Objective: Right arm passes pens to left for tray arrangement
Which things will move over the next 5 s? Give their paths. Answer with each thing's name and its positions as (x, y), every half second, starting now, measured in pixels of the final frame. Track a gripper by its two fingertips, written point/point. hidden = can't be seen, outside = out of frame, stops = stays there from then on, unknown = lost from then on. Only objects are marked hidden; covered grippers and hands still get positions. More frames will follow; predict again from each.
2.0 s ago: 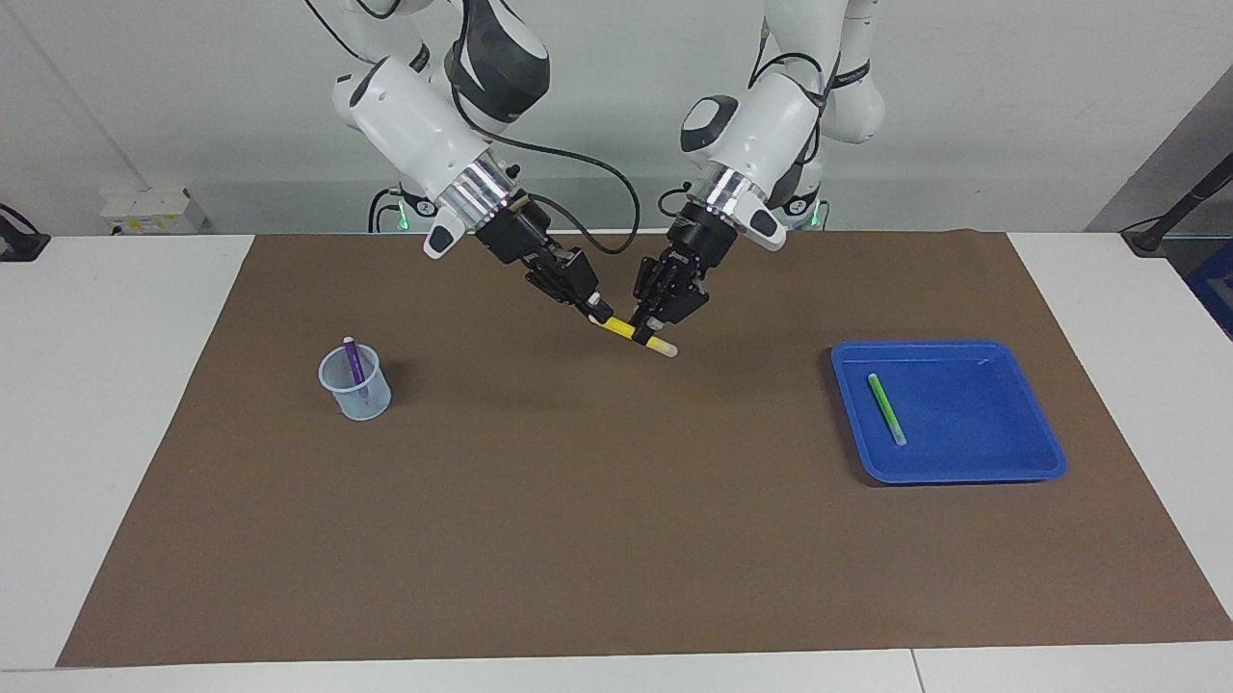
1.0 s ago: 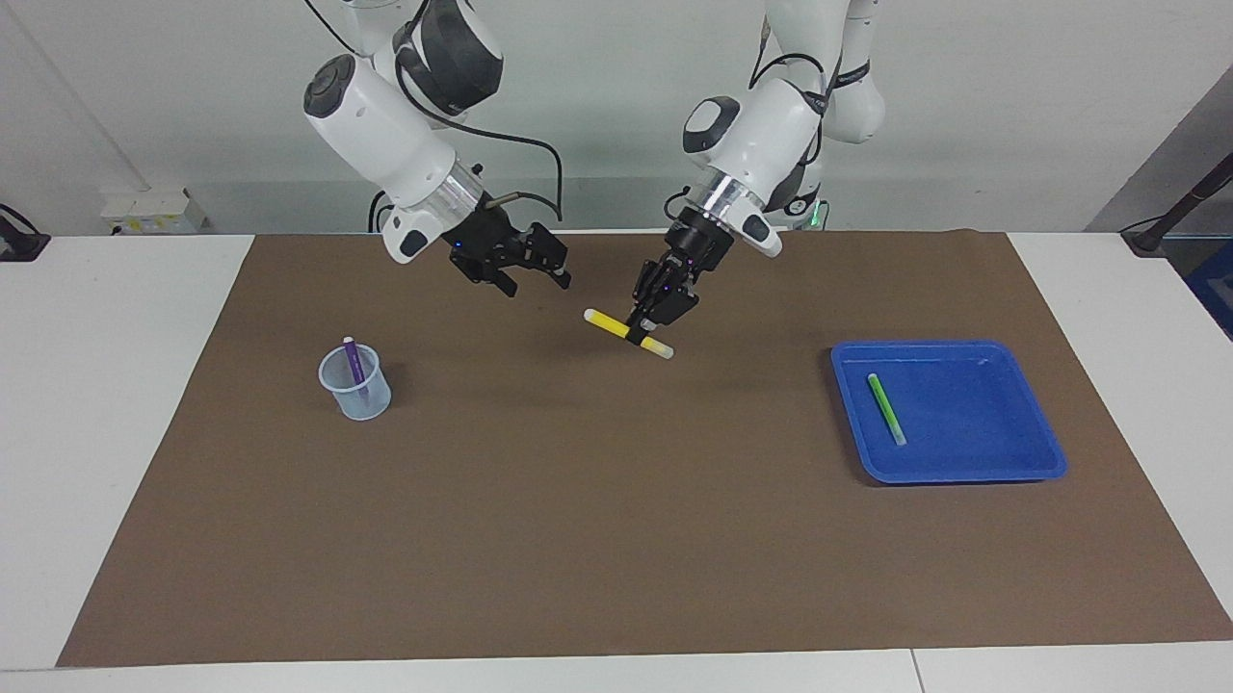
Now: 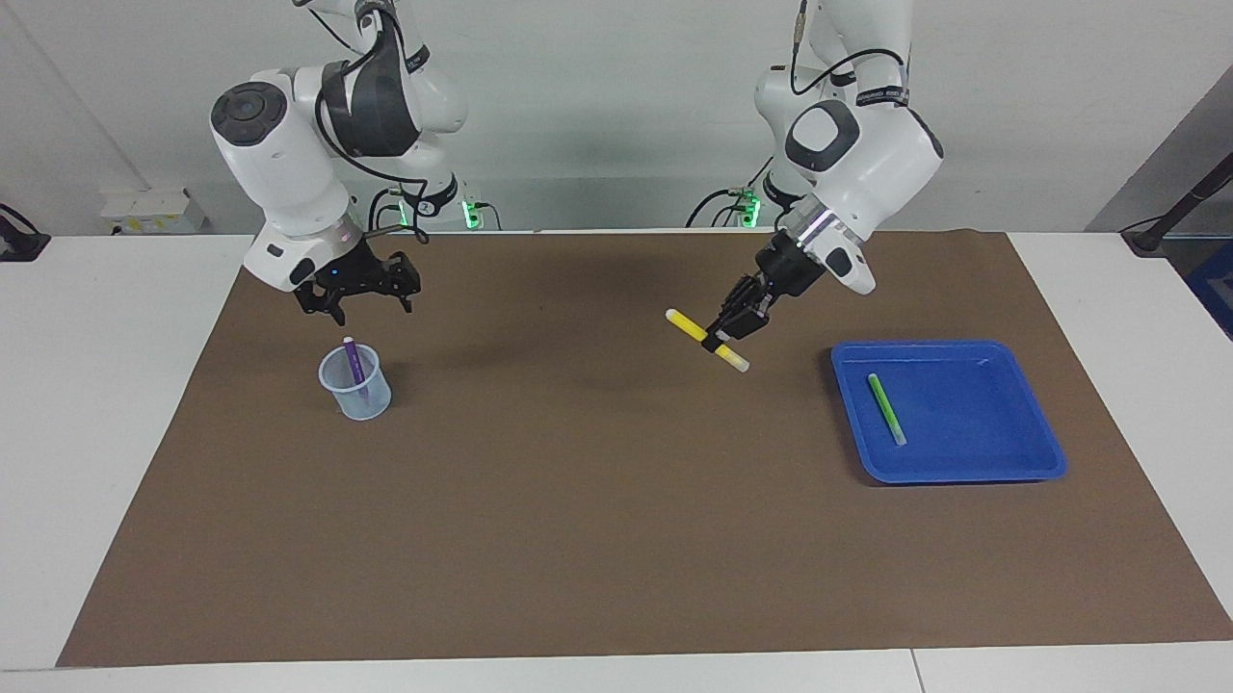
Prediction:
yellow pen: (707, 339) (751, 335) (804, 330) (856, 326) (902, 323) (937, 322) (946, 335) (946, 352) (942, 373) (938, 393) (936, 402)
purple pen: (356, 373) (356, 373) (356, 373) (356, 373) (356, 373) (356, 373) (356, 373) (356, 373) (356, 368) (348, 347) (373, 319)
robot's left gripper: (706, 348)/(706, 343) (749, 343)/(751, 338) (803, 336)/(807, 333) (848, 331)/(855, 329) (905, 326)/(913, 326) (938, 323)/(948, 323) (941, 338)/(951, 338) (940, 355)/(950, 355) (937, 376)/(947, 376) (934, 397)/(943, 397) (932, 407)/(941, 407)
robot's right gripper: (347, 320)/(408, 308) (319, 340)/(379, 323) (319, 352)/(376, 332) (319, 355)/(369, 338) (324, 352)/(369, 341) (330, 350)/(369, 343) (339, 350)/(363, 345) (346, 348)/(357, 346) (344, 344)/(354, 342) (331, 321)/(342, 318) (350, 286)/(362, 283)

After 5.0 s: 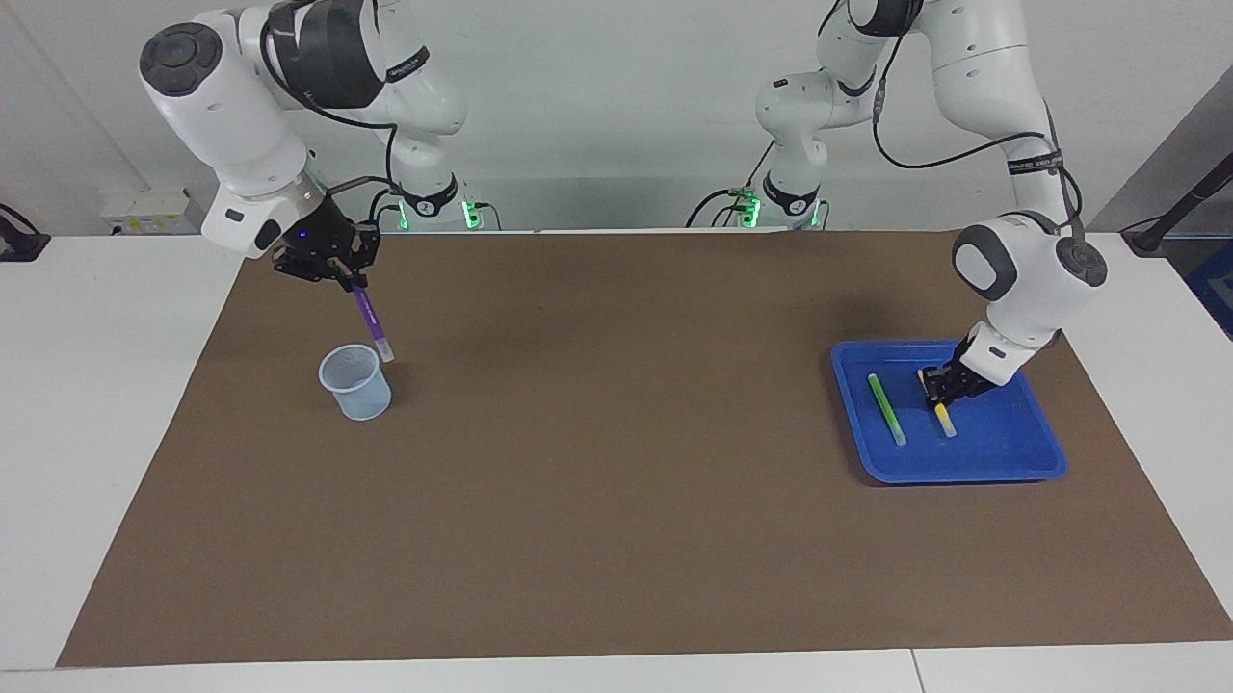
purple pen: (370, 320) (475, 310) (570, 293) (635, 294) (650, 293) stops
robot's left gripper: (932, 407)/(941, 407) (932, 408)/(943, 408) (926, 408)/(951, 408) (928, 409)/(954, 408) (917, 410)/(941, 404) (888, 402)/(898, 389) (829, 379)/(828, 361) (779, 348)/(770, 327) (708, 334)/(696, 312) (658, 310)/(648, 286) (646, 306)/(638, 285)
robot's right gripper: (348, 287)/(360, 283) (455, 274)/(465, 271) (555, 257)/(564, 253) (616, 256)/(624, 252) (636, 251)/(645, 247) stops

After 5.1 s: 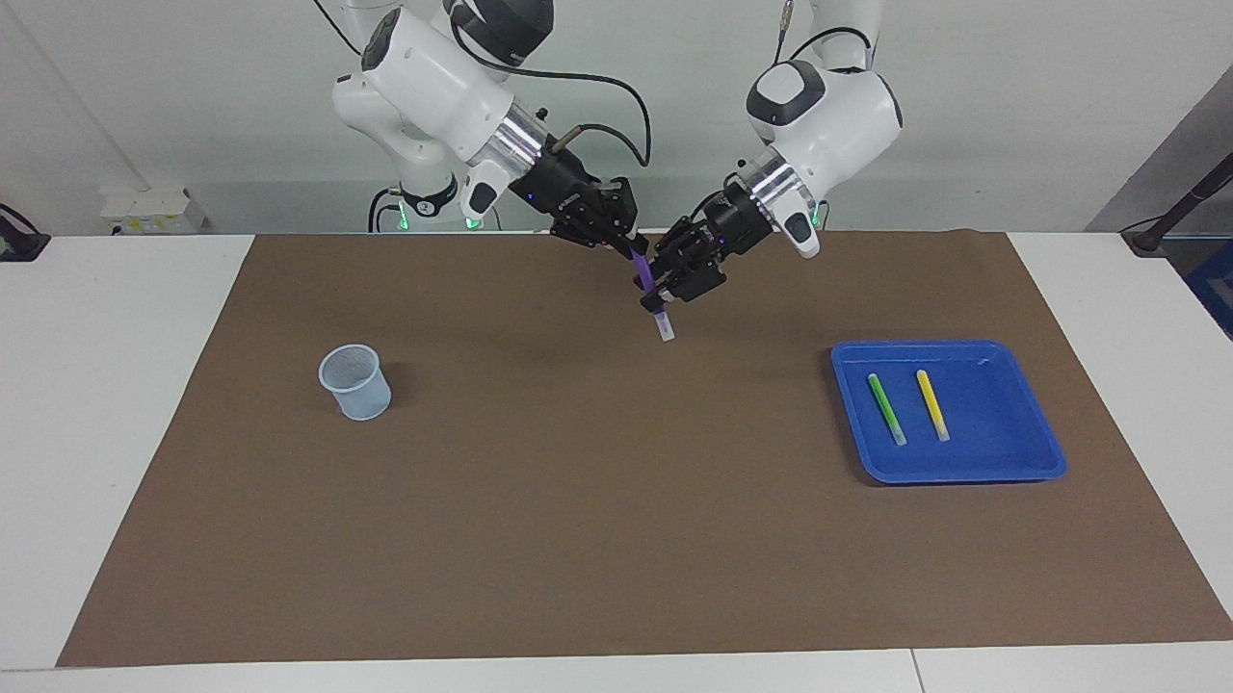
purple pen: (651, 295) (653, 295) (653, 295) (653, 295) (651, 285) (656, 285) (680, 294) (726, 303) (782, 307) (856, 313) (929, 323)
robot's left gripper: (647, 305)/(639, 285) (645, 298)/(641, 287) (643, 297)/(640, 288) (643, 297)/(641, 288) (640, 290)/(638, 284) (645, 290)/(644, 284) (666, 299)/(665, 293) (711, 306)/(712, 302) (770, 310)/(774, 307) (843, 315)/(849, 312) (924, 319)/(932, 318)
robot's right gripper: (635, 252)/(644, 249) (633, 255)/(641, 251) (630, 257)/(639, 253) (631, 257)/(639, 253) (623, 259)/(639, 252) (590, 263)/(634, 242) (515, 292)/(565, 272) (431, 296)/(492, 281) (390, 291)/(452, 282) (343, 297)/(408, 290) (336, 305)/(403, 296)

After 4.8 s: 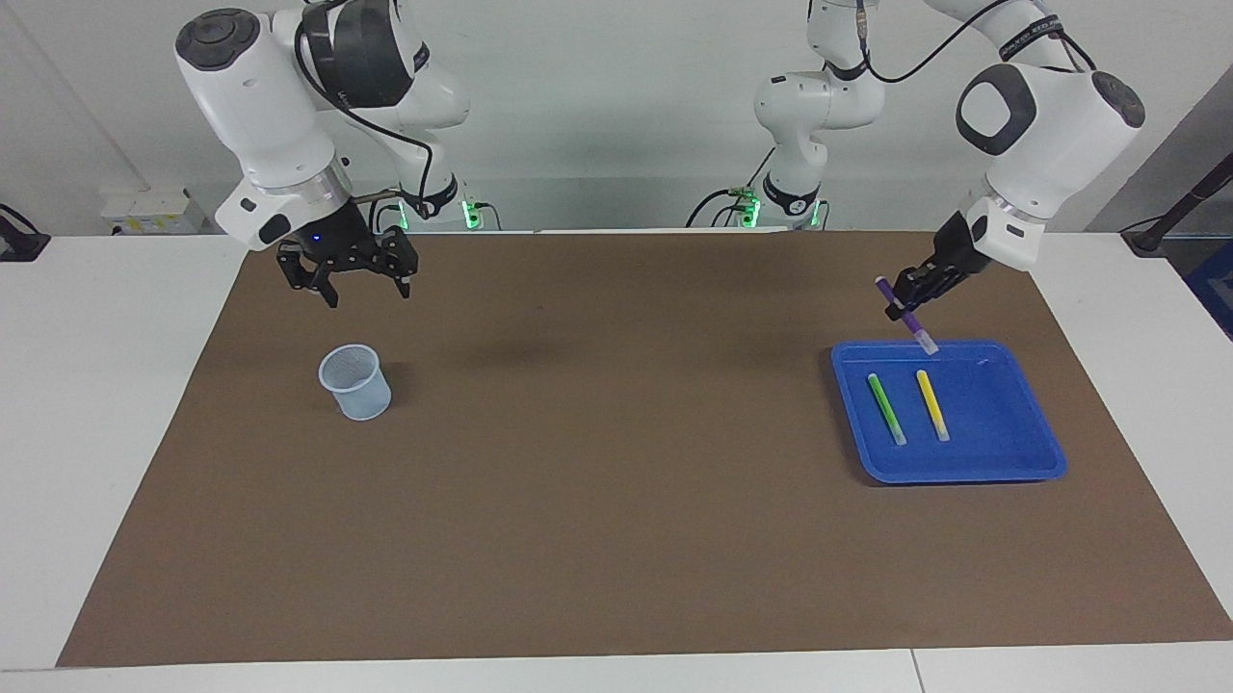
purple pen: (906, 316) (955, 331) (978, 354) (983, 383) (985, 407) stops
robot's left gripper: (891, 316)/(898, 315) (942, 329)/(951, 328) (965, 352)/(975, 352) (974, 386)/(983, 386) (975, 407)/(984, 406) (977, 412)/(987, 412) (965, 414)/(1005, 413) (974, 416)/(1021, 415) (985, 414)/(1038, 412) (977, 414)/(1030, 410) (966, 390)/(1021, 385)
robot's right gripper: (337, 302)/(404, 293) (336, 300)/(403, 291) (324, 302)/(394, 292) (317, 303)/(387, 293) (316, 304)/(383, 294) (317, 292)/(384, 281) (315, 268)/(384, 257) stops

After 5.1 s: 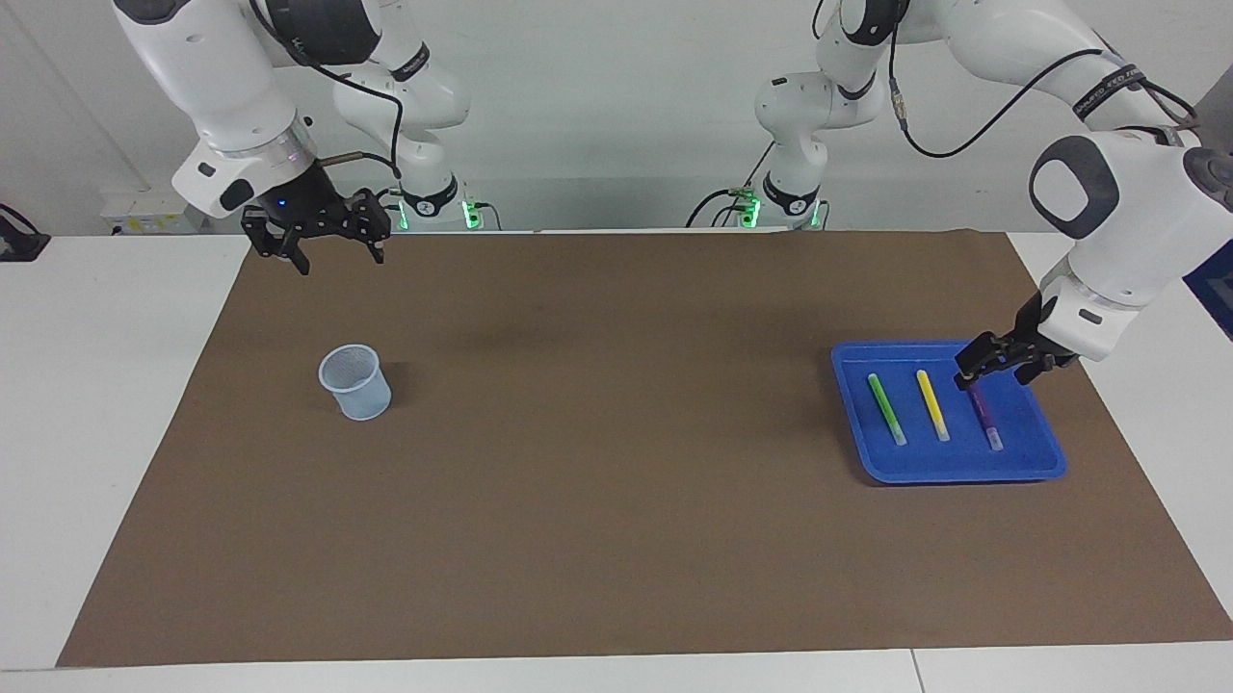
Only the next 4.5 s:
robot's left gripper: (964, 385)/(1020, 379) (961, 348)/(1021, 343) (949, 301)/(1014, 297) (945, 268)/(1011, 266) (934, 275)/(998, 272) stops

